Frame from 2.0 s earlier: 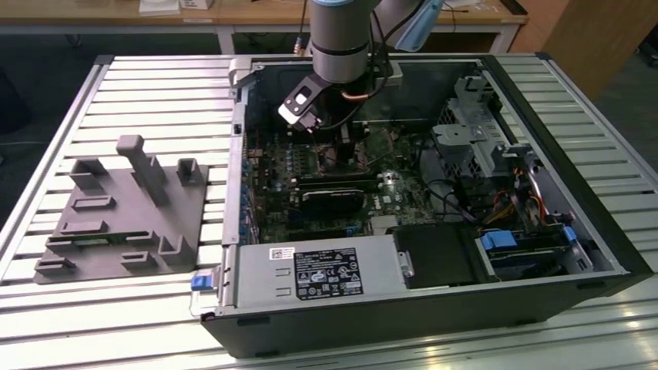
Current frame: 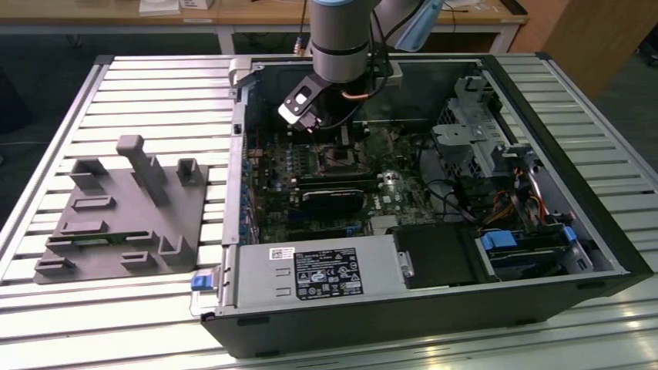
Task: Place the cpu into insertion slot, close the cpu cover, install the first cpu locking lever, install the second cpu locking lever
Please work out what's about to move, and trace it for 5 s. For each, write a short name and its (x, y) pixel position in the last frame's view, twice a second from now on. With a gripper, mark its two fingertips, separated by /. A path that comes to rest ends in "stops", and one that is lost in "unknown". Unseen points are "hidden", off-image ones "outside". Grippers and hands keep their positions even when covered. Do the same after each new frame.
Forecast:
gripper: (341, 161)/(341, 161) (341, 161)/(341, 161) (341, 161)/(341, 161) (342, 159)/(342, 159) (342, 156)/(342, 155) (343, 152)/(343, 151) (343, 148)/(343, 148) stops

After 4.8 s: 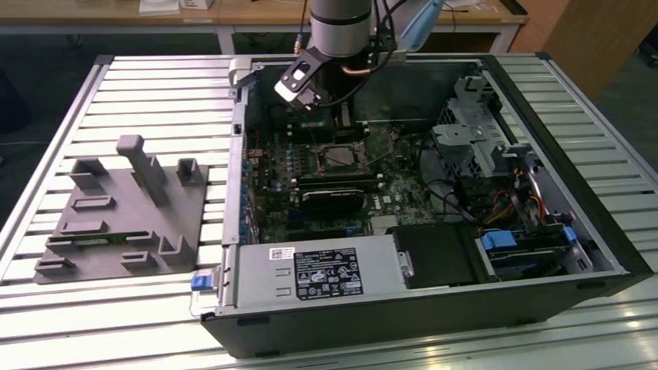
gripper: (342, 147)/(342, 146) (342, 144)/(342, 144) (343, 139)/(343, 138) (343, 136)/(343, 135) (344, 136)/(344, 135) (349, 135)/(349, 135) (354, 134)/(354, 134) (359, 134)/(359, 134) (364, 134)/(363, 133) (368, 133)/(368, 133) (372, 133)/(372, 132)

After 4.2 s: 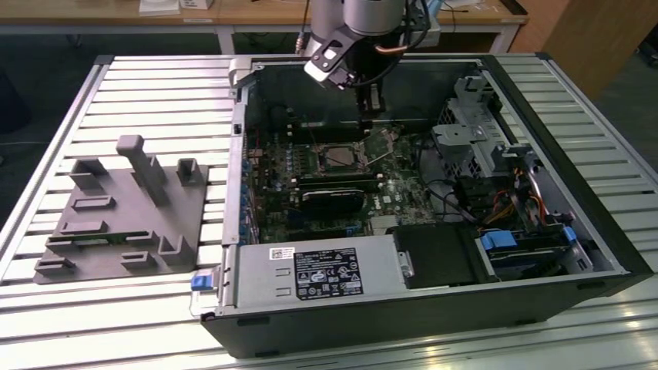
gripper: (365, 133)/(365, 133) (370, 133)/(369, 133) (373, 132)/(373, 132) (377, 132)/(377, 132) (381, 132)/(381, 131) (385, 131)/(385, 131) (389, 131)/(389, 131) (393, 131)/(393, 130) (397, 133)/(396, 133) (399, 135)/(399, 135) (401, 138)/(401, 138)

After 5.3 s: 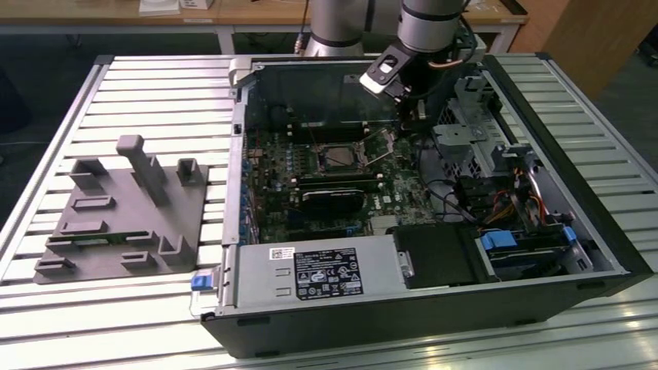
metal cpu locking lever: (381, 150) (381, 150) (381, 150) (381, 149) (381, 149) (379, 148) (378, 147) (374, 146) (370, 145) (366, 144) (361, 144)
gripper: (401, 140)/(401, 140) (400, 143)/(400, 143) (400, 144)/(400, 144) (397, 145)/(397, 144) (393, 145)/(393, 145) (392, 145)/(392, 145) (388, 145)/(388, 145) (382, 146)/(382, 145) (376, 146)/(376, 146) (371, 146)/(371, 146) (365, 147)/(365, 146)

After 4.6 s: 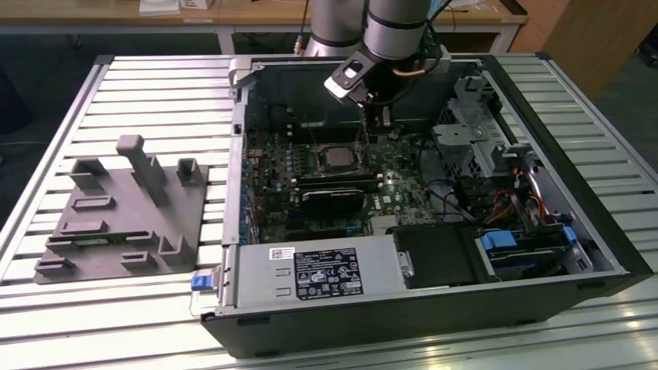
metal cpu locking lever: (365, 144) (361, 144) (357, 144) (354, 145) (351, 146) (349, 147) (347, 149) stops
gripper: (369, 146)/(369, 146) (364, 147)/(364, 146) (359, 147)/(359, 147) (354, 147)/(354, 147) (350, 148)/(350, 148) (347, 149)/(347, 149) (344, 151)/(344, 151) (339, 152)/(339, 152) stops

